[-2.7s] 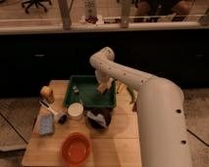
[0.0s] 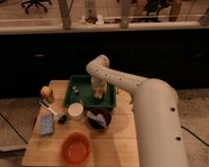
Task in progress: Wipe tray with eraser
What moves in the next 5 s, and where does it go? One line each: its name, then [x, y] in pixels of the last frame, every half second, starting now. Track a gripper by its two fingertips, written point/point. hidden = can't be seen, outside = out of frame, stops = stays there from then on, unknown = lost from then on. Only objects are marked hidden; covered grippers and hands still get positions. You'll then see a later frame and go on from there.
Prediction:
wooden block eraser: [99, 94] [100, 94] [100, 95] [99, 96] [103, 95] [104, 93] [101, 90] [98, 96] [96, 101] [98, 97] [100, 94]
robot's right gripper: [99, 92]/[98, 92] [100, 92]/[98, 92] [100, 92]/[99, 92] [100, 95]/[98, 94] [103, 94]/[102, 94] [106, 90]/[105, 90] [100, 88]/[99, 88] [96, 93]/[95, 93] [97, 102]/[95, 102] [105, 97]/[104, 97] [102, 92]/[101, 92]

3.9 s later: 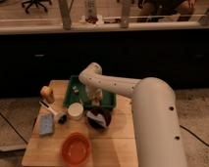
wooden block eraser: [96, 101] [98, 98] [99, 95] [96, 94] [95, 99] [101, 100] [102, 97] [98, 94] [97, 100] [98, 102] [98, 102]
robot's right gripper: [96, 100]/[94, 100] [103, 99]/[102, 99] [104, 93]/[103, 93] [95, 91]/[94, 91] [93, 99]/[92, 99] [102, 99]/[101, 99] [104, 93]/[103, 93] [96, 92]/[95, 92] [95, 99]/[94, 99] [97, 100]/[96, 100] [97, 100]/[96, 100]

